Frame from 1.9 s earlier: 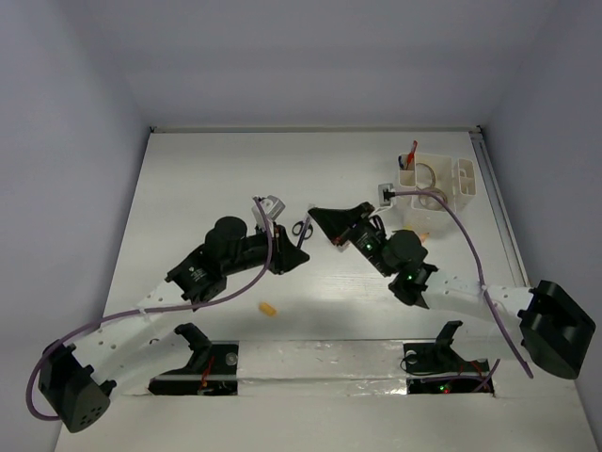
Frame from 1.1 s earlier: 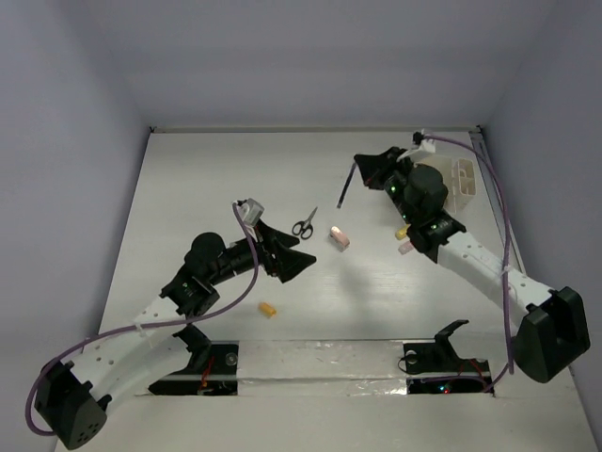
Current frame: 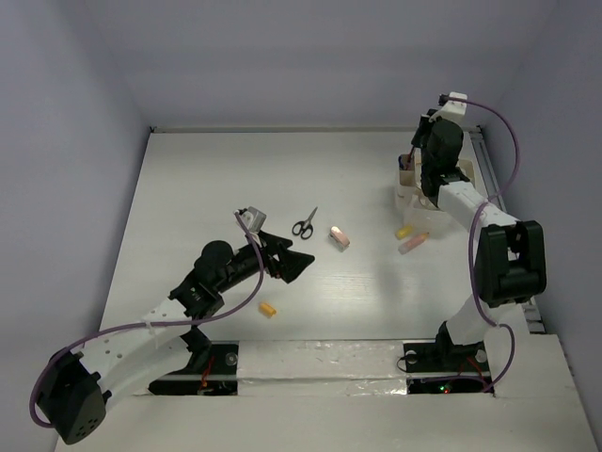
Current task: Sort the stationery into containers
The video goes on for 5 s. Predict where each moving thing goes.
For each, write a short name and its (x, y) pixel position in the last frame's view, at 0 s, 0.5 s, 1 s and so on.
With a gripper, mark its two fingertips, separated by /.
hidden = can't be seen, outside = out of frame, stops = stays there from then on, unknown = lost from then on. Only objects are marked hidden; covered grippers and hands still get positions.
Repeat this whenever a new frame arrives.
small pink stapler: (340, 238) (340, 238) (340, 238) (340, 238) (340, 238) (343, 231) (350, 215) (390, 180) (407, 172) (406, 174) (405, 178)
robot's left gripper: (292, 241)/(313, 256) (292, 240)/(313, 256) (289, 238)/(311, 253) (270, 224)/(295, 236) (224, 209)/(256, 220) (228, 215)/(262, 227) stops
robot's right gripper: (426, 120)/(426, 120) (423, 126)/(423, 126) (409, 128)/(430, 131) (326, 179)/(329, 178) (311, 228)/(322, 218) (335, 235)/(346, 227) (338, 236)/(343, 233) (390, 169)/(397, 169) (408, 175)/(415, 176) (409, 170)/(415, 171) (407, 175)/(418, 177)

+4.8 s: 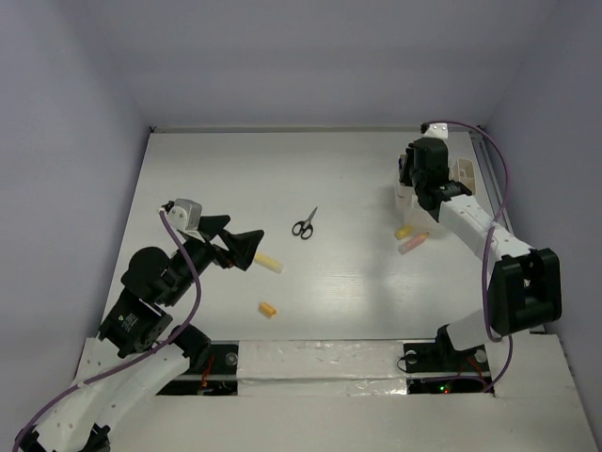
black-handled scissors: (305, 225) (305, 225) (305, 225) (305, 225) hidden hidden (304, 226) (303, 227) (300, 219) (323, 167) (437, 142)
robot's right gripper: (408, 167)/(415, 169) (409, 169)/(424, 172) (374, 204)/(375, 204) (310, 228)/(316, 224) (304, 242)/(308, 236) (303, 246)/(307, 241) (296, 233)/(300, 227) (298, 238)/(301, 234) (295, 236)/(295, 236) (307, 171)/(307, 171) (437, 129)/(437, 129)

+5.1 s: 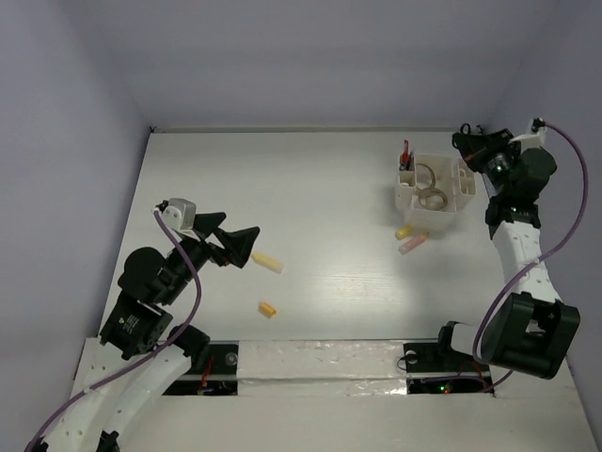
black-handled scissors: (463, 140) (476, 151) (469, 159) (465, 166) stops
pink-orange highlighter: (413, 243) (413, 243) (413, 243) (413, 243) (413, 243) (413, 243) (413, 243) (413, 243) (412, 244) (405, 249) (380, 260)
robot's left gripper: (226, 213)/(259, 227) (231, 215)/(262, 231) (231, 213)/(263, 228) (231, 211)/(263, 225) (231, 210)/(262, 224) (230, 211)/(261, 227) (230, 213)/(261, 231) (230, 214)/(260, 233) (232, 217)/(261, 238) stops
robot's right gripper: (454, 134)/(454, 134) (477, 141)/(477, 141) (470, 148)/(470, 148) (470, 150)/(470, 155) (470, 146)/(476, 160) (444, 191)/(447, 194) (419, 227)/(434, 239) (406, 239)/(423, 250) (407, 238)/(422, 247) (400, 247)/(407, 250) (377, 269)/(383, 271)

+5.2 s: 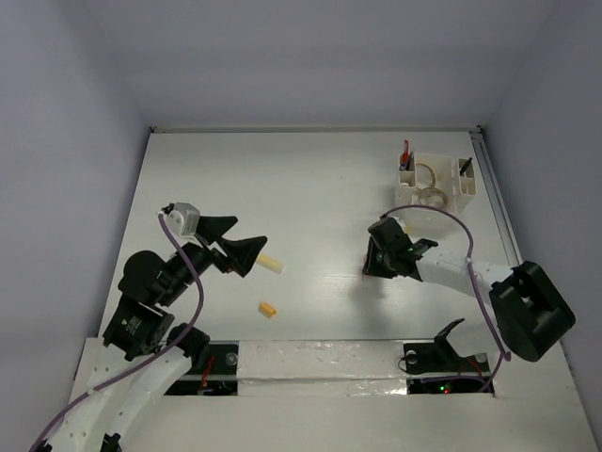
pink-orange highlighter: (367, 266) (362, 260) (345, 236) (322, 233) (315, 238) (308, 238) (278, 216) (264, 198) (262, 195) (259, 194) (263, 201)
orange highlighter cap: (267, 309) (267, 309) (267, 309) (267, 309) (267, 309) (267, 309) (267, 309) (267, 309) (267, 309) (268, 308) (299, 259)
robot's left gripper: (238, 217)/(267, 236) (250, 223)/(276, 236) (279, 249)/(300, 257) (301, 248)/(320, 254) (311, 242)/(321, 245) (314, 243)/(317, 244) (283, 222)/(287, 223) (264, 200)/(267, 201) (268, 201)/(270, 203) (263, 199)/(266, 200) (266, 205)/(269, 206)
robot's right gripper: (364, 271)/(371, 272) (355, 262)/(368, 262) (344, 236)/(349, 236) (316, 226)/(320, 225) (308, 235)/(312, 235) (311, 235)/(315, 235) (318, 242)/(324, 238) (273, 300)/(284, 290) (260, 315)/(270, 303) (265, 303)/(265, 303) (288, 261)/(291, 258)

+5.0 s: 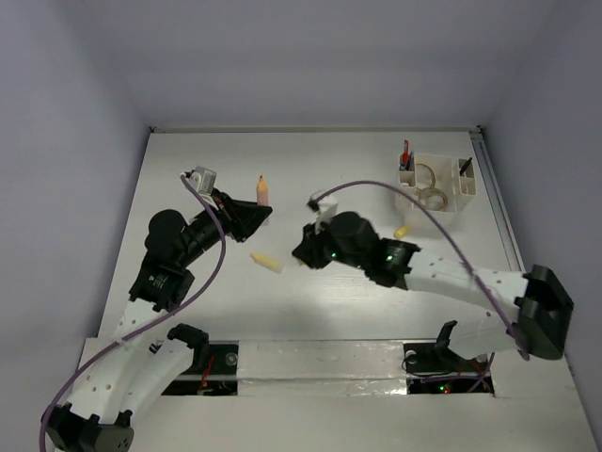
pink-orange highlighter: (263, 201) (283, 232) (305, 237) (309, 231) (310, 230) (310, 229) (310, 228) (310, 231) (309, 234) stops
orange highlighter cap: (299, 259) (336, 197) (319, 187) (315, 191) (312, 194) (310, 196) (311, 201) (313, 206) (315, 211) stops
robot's left gripper: (267, 205)/(270, 206) (289, 236)/(290, 237) (310, 241)/(310, 243) (314, 235)/(315, 236) (316, 235)/(316, 236) (316, 232)/(317, 233) (314, 229)/(315, 230) (315, 227)/(316, 228) (311, 236)/(312, 238) (314, 241)/(314, 242) (308, 234)/(309, 235)
robot's right gripper: (293, 251)/(296, 249) (332, 187)/(335, 187) (317, 175)/(318, 174) (314, 180)/(314, 179) (310, 182)/(311, 181) (306, 186)/(307, 184) (308, 190)/(309, 189) (305, 194)/(306, 192) (314, 208)/(315, 206) stops

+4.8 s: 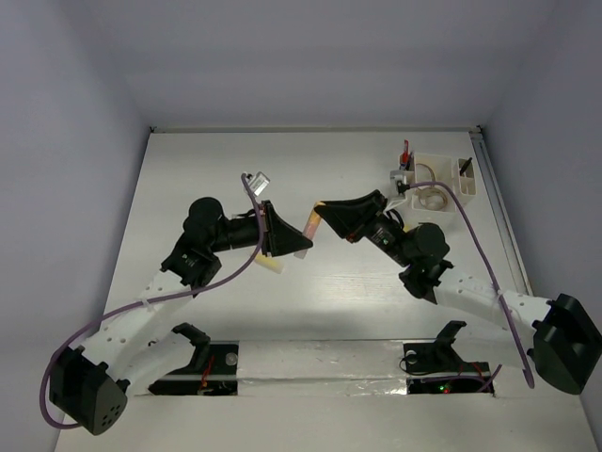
pink-orange highlighter: (308, 234) (302, 231) (323, 216) (399, 184) (465, 173) hidden hidden hidden (468, 191) stops
orange highlighter cap: (316, 213) (309, 208) (329, 197) (408, 171) hidden hidden hidden hidden (471, 190) stops
robot's left gripper: (310, 237)/(311, 238) (305, 233)/(306, 234) (281, 213)/(295, 225) (252, 223)/(278, 240) (241, 226)/(268, 244) (241, 226)/(269, 245) (241, 226)/(269, 245) (241, 226)/(268, 244) (225, 221)/(256, 234) (194, 220)/(230, 220) (191, 221)/(226, 219)
robot's right gripper: (313, 213)/(314, 210) (305, 210)/(307, 207) (309, 213)/(312, 212) (418, 148)/(423, 149) (502, 149)/(507, 153) (499, 150)/(504, 153) (491, 159)/(497, 162) (474, 143)/(492, 151) (335, 179)/(339, 177) (260, 256)/(274, 241) (261, 258)/(265, 254)

